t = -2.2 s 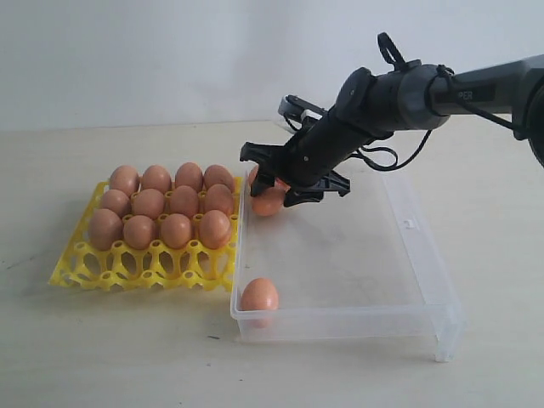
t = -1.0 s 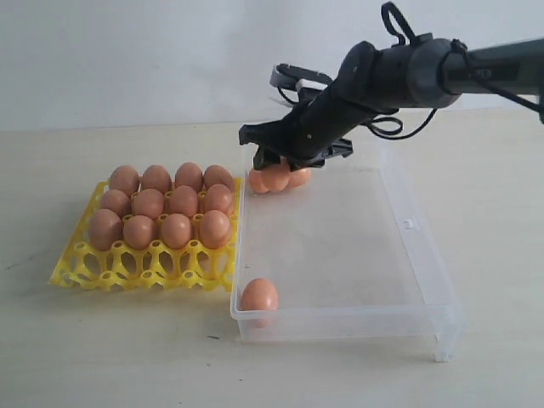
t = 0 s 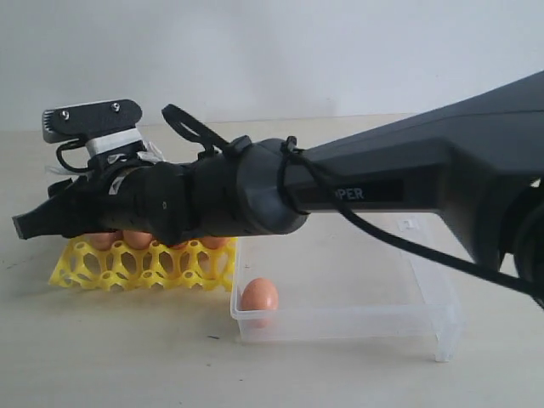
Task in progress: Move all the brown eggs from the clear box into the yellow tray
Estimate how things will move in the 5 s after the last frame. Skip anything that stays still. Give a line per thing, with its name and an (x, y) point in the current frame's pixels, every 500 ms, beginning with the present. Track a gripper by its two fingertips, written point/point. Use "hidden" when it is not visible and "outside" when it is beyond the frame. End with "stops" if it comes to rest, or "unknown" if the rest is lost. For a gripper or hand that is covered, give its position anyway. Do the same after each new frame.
robot's right gripper: (54, 206)/(98, 192) (55, 226)/(98, 212) (50, 221)/(93, 207) (57, 234)/(99, 219) (64, 247)/(105, 231) (57, 241)/(109, 221) (125, 203)/(126, 203) (232, 216)/(257, 207) (278, 230)/(320, 233) (251, 251)/(293, 256) (237, 281)/(280, 282)

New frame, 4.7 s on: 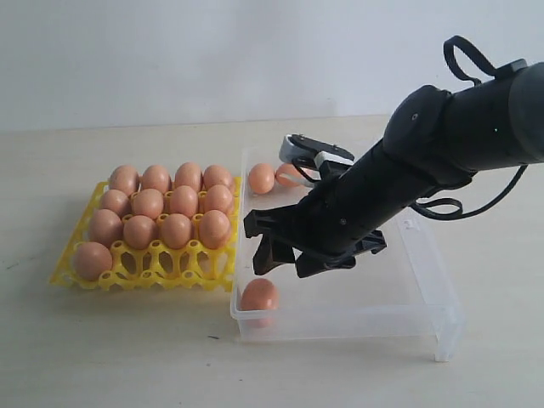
brown egg: (259, 297) (259, 297) (260, 297) (264, 298) (267, 210) hidden hidden hidden (127, 259) stops
robot's right gripper: (254, 264)/(296, 269) (239, 289)/(282, 289) (242, 286)/(284, 287) (242, 290)/(278, 290) (243, 197)/(279, 196) (115, 205)/(157, 190) (84, 232)/(124, 217) (91, 231)/(131, 216) (89, 234)/(134, 217) (81, 219)/(132, 202) (200, 129)/(228, 133)

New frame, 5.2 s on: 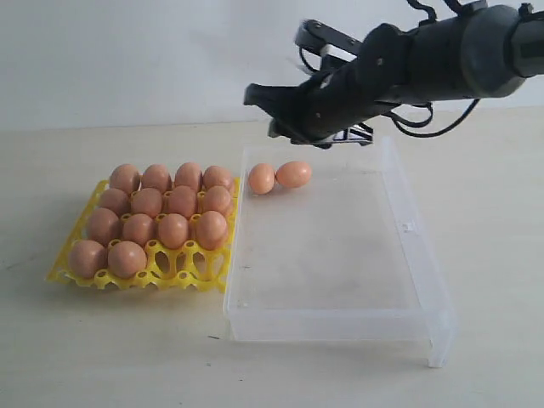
brown egg: (293, 173) (293, 173) (293, 173) (293, 171) (290, 169) (300, 171) (320, 180) (321, 190) (313, 184) (308, 172) (306, 172)
robot's right gripper: (270, 131)/(293, 139) (275, 162)/(307, 181) (291, 162)/(319, 184) (289, 157)/(314, 181) (290, 157)/(312, 178) (302, 116)/(302, 116) (283, 151)/(314, 167) (284, 154)/(316, 167) (280, 149)/(314, 158) (278, 161)/(312, 167) (297, 160)/(330, 153)

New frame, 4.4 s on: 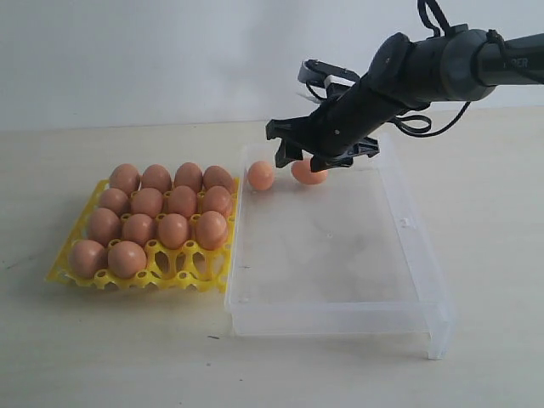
brown egg: (309, 172) (307, 172) (305, 172) (302, 172) (299, 172) (292, 159) (283, 141) hidden (164, 250) (165, 254) (166, 260)
robot's right gripper: (278, 161)/(312, 167) (296, 161)/(330, 155) (296, 163)/(331, 161) (282, 173)/(315, 186) (285, 158)/(313, 179) (289, 157)/(312, 175) (211, 118)/(245, 113) (125, 209)/(162, 191) (132, 238)/(169, 221) stops

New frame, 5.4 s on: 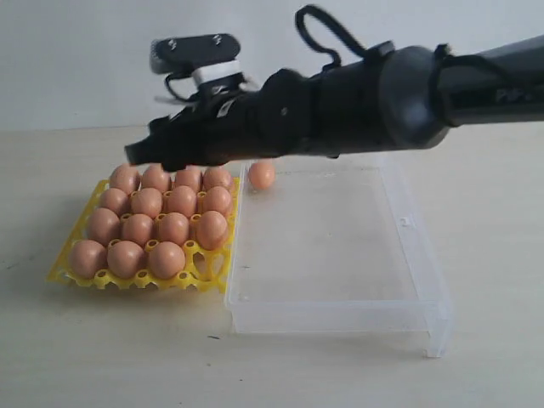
brown egg: (261, 175) (261, 175) (261, 175) (261, 175) (261, 175) (258, 174) (248, 171) (248, 170) (249, 169) (250, 158) (245, 115)
clear plastic box: (332, 241) (332, 241) (332, 241) (332, 241) (332, 241) (330, 239) (325, 232) (325, 228) stops
robot's right gripper: (155, 143)/(200, 133) (274, 137)/(309, 151) (258, 154)/(290, 166) (255, 163)/(287, 174) (255, 164)/(286, 174) (247, 160)/(276, 171) (254, 153)/(255, 153) (244, 140)/(274, 150) (240, 158)/(270, 169) (236, 162)/(261, 170) (225, 102)/(254, 108)

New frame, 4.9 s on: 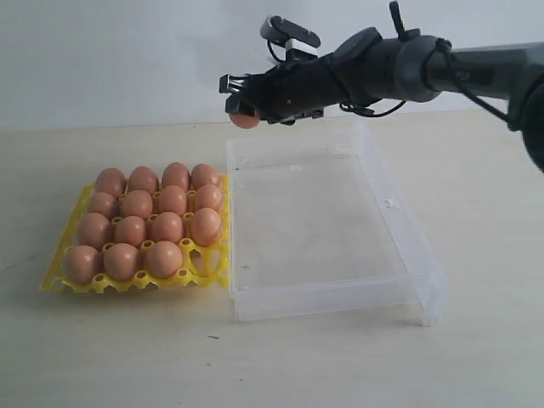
brown egg: (245, 115) hidden hidden hidden (207, 210) hidden hidden (170, 182) (205, 210) (210, 226) (208, 239)
robot's right gripper: (228, 108)/(255, 115) (212, 139)/(248, 135) (145, 181)/(183, 165) (146, 213)/(182, 192) (178, 216)/(212, 192) (130, 199)/(170, 185) (129, 155)/(173, 143) (147, 217)/(186, 206) (183, 229)/(218, 207) (187, 258)/(215, 232) (184, 259)/(210, 232)

